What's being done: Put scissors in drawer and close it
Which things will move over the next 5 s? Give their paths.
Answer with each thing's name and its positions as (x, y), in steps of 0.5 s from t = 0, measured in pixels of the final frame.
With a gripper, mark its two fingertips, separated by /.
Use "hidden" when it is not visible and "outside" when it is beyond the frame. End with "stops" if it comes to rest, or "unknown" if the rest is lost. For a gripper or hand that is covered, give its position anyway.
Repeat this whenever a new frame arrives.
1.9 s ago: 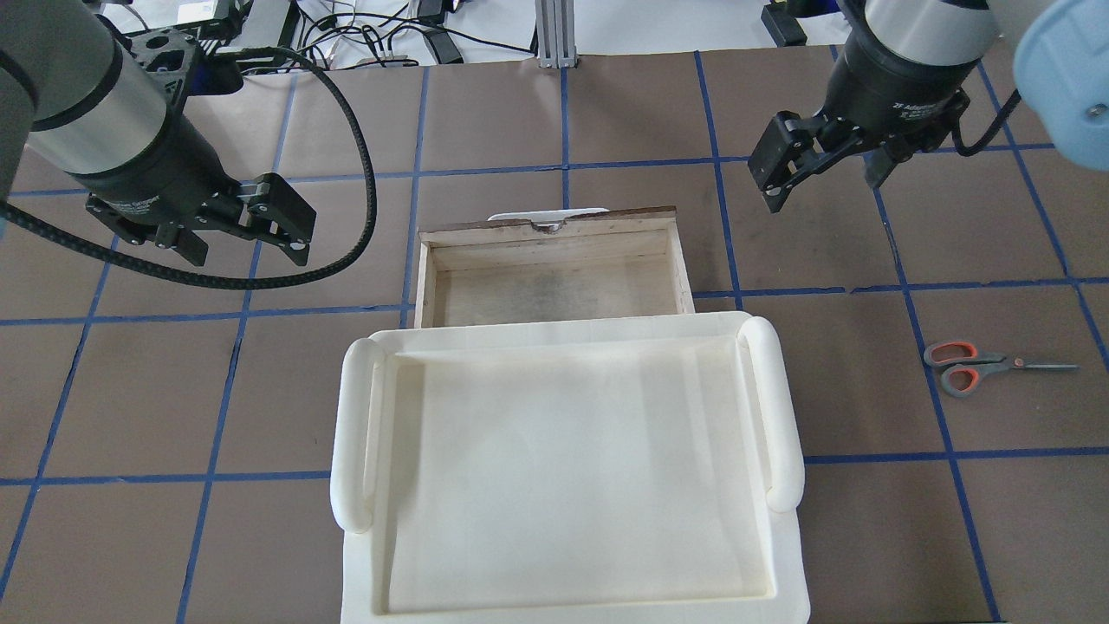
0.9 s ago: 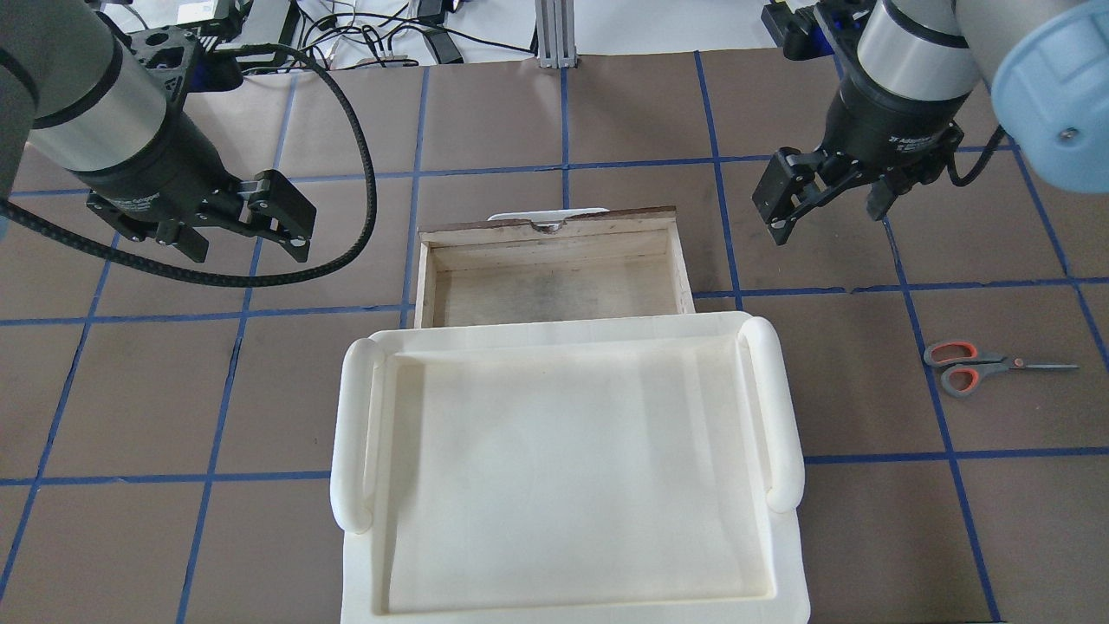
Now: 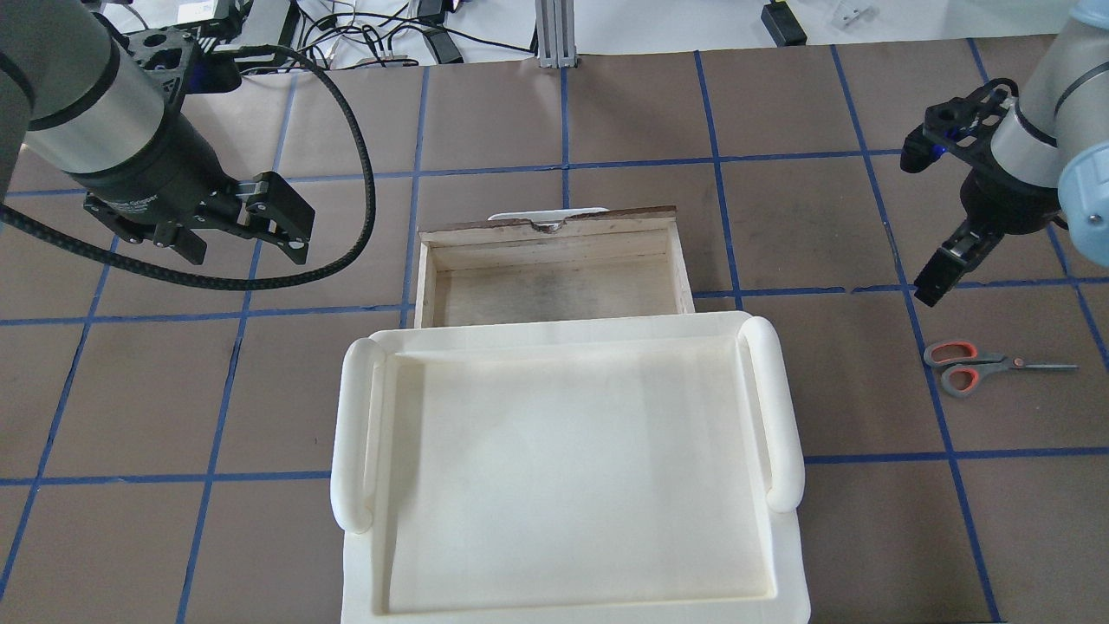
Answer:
orange-handled scissors: (991, 366) (991, 366) (991, 366) (991, 366) (991, 366) (996, 361) (999, 339) (1003, 272) (888, 237) (757, 232) (621, 247)
robot's right gripper: (943, 306)/(983, 256) (1003, 333)/(1005, 275) (1007, 376)/(996, 316) (998, 392)/(980, 337) (994, 385)/(978, 341) (993, 371)/(986, 350) (1011, 338)/(1003, 317) (997, 274)/(988, 252) (902, 234)/(894, 211) (752, 244)/(747, 221) (626, 256)/(622, 234)

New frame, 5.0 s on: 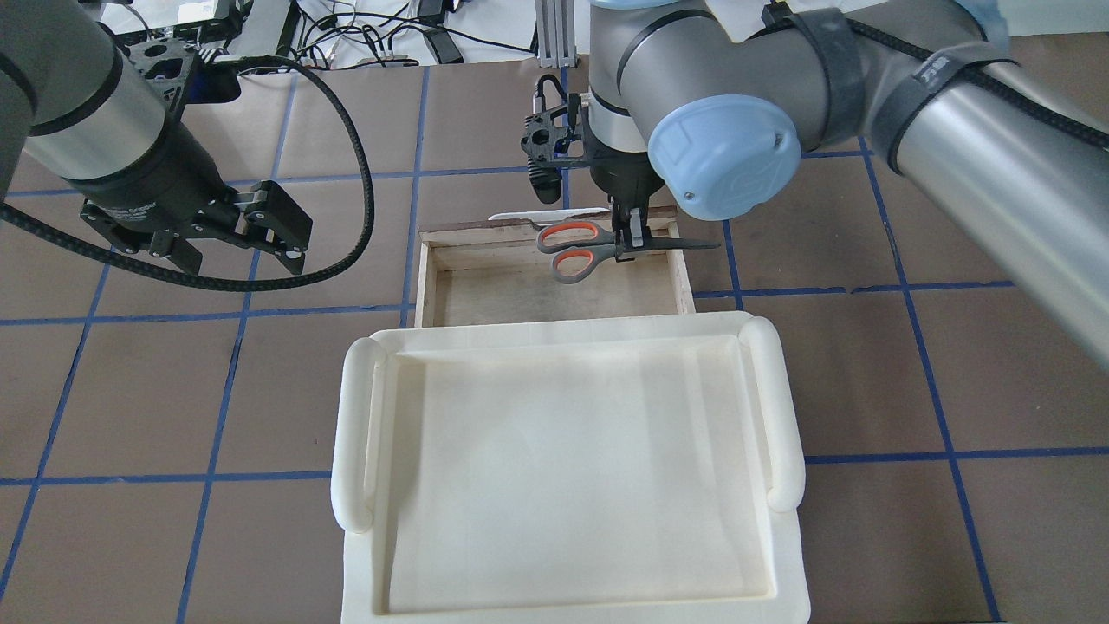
orange-handled scissors: (615, 248) (580, 261) (544, 275) (531, 286) (535, 294) stops
robot's left gripper: (172, 255)/(277, 256) (171, 255)/(276, 257) (171, 254)/(276, 256) (171, 254)/(276, 256) (171, 254)/(275, 256) (173, 253)/(277, 254) (174, 246)/(276, 247) (175, 245)/(275, 244) (204, 209)/(297, 206) (266, 174)/(350, 170) (350, 171)/(424, 167)
robot's right gripper: (622, 257)/(618, 235) (549, 280)/(547, 258) (527, 290)/(526, 268) (529, 291)/(528, 269) (532, 306)/(529, 241) (584, 251)/(588, 179) (695, 187)/(722, 111) (752, 170)/(825, 115) (761, 176)/(861, 155) (749, 180)/(851, 170) (730, 187)/(829, 179)

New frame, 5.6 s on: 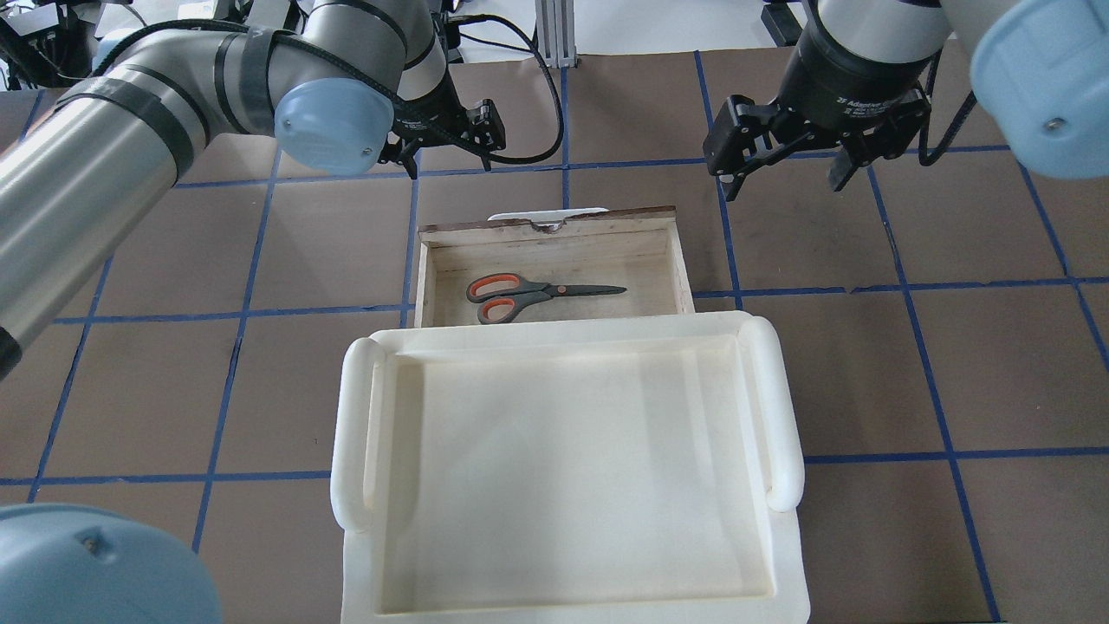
robot's left gripper: (413, 184)/(481, 178) (445, 205)/(509, 196) (458, 226)/(520, 213) (457, 237)/(518, 223) (459, 242)/(520, 227) (455, 247)/(518, 232) (455, 245)/(519, 229) (456, 243)/(520, 227) (456, 241)/(520, 224) (454, 246)/(519, 228) (452, 251)/(519, 233)

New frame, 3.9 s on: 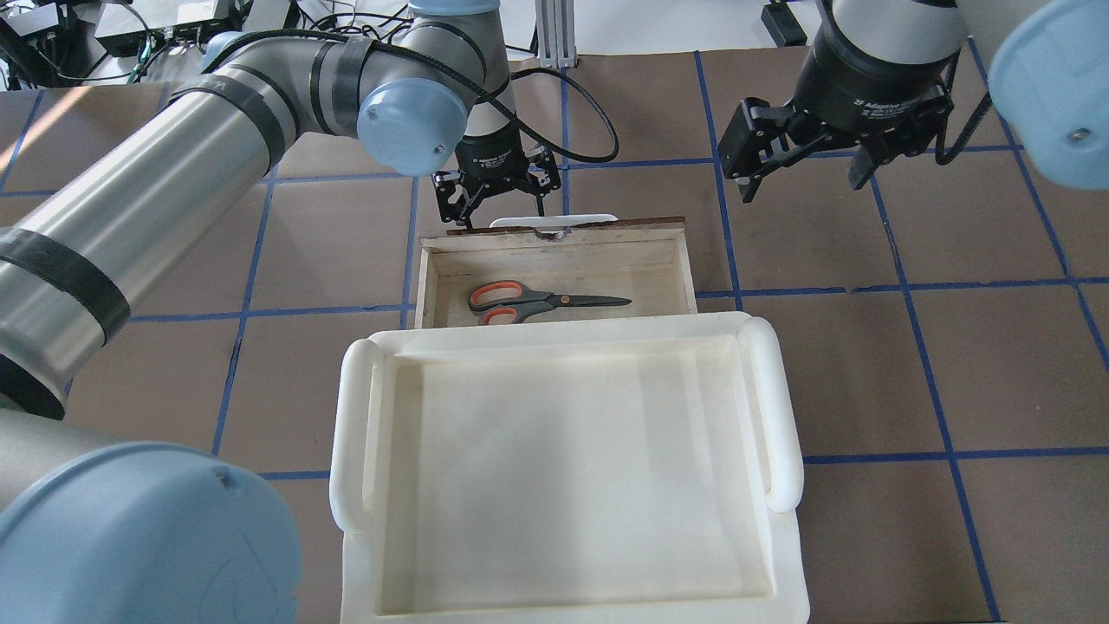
orange-handled scissors: (539, 303) (537, 306) (535, 308) (534, 310) (534, 310) (537, 316) (541, 325) (544, 332) hidden hidden hidden
wooden drawer with white handle: (556, 289) (554, 292) (552, 295) (551, 296) (551, 296) (552, 302) (555, 312) (558, 320) (554, 332) (553, 347) (554, 363)
robot's left gripper: (455, 242)/(520, 225) (454, 245)/(520, 227) (452, 251)/(519, 233) (452, 243)/(517, 225) (460, 248)/(524, 230) (461, 258)/(526, 241) (464, 263)/(530, 246) (463, 269)/(531, 251) (459, 281)/(528, 265) (456, 296)/(526, 281) (454, 313)/(525, 299)

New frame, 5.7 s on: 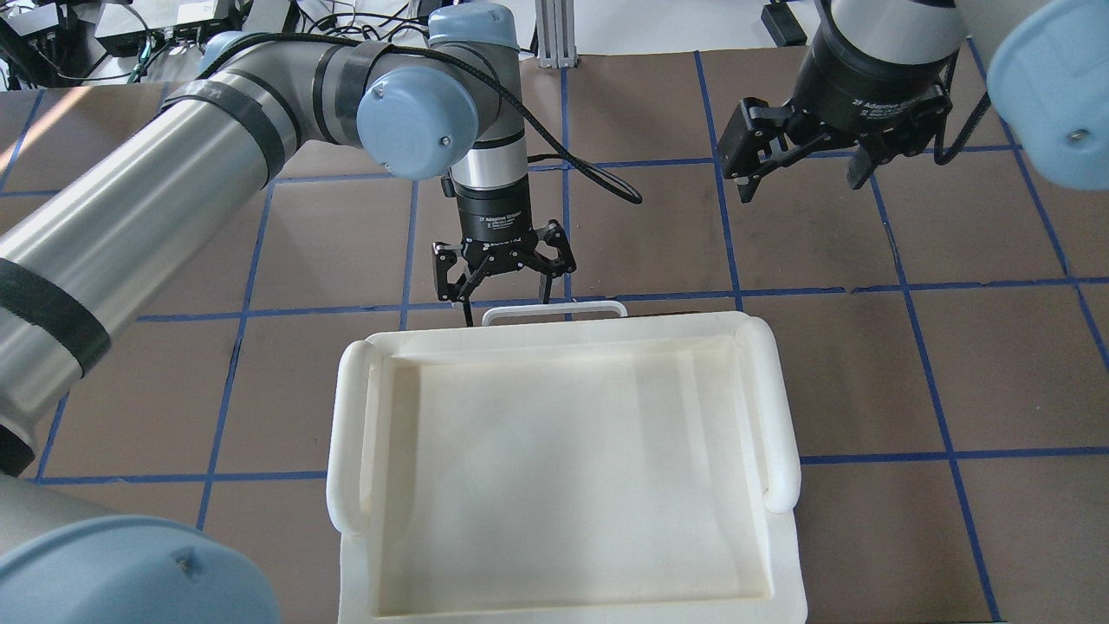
robot's left gripper: (453, 332)/(526, 318) (453, 341)/(525, 326) (452, 347)/(525, 333) (451, 355)/(524, 341) (449, 361)/(523, 347) (446, 363)/(521, 350) (435, 327)/(509, 311) (364, 217)/(442, 201) (279, 140)/(367, 136) (166, 112)/(265, 120) (150, 139)/(250, 146)

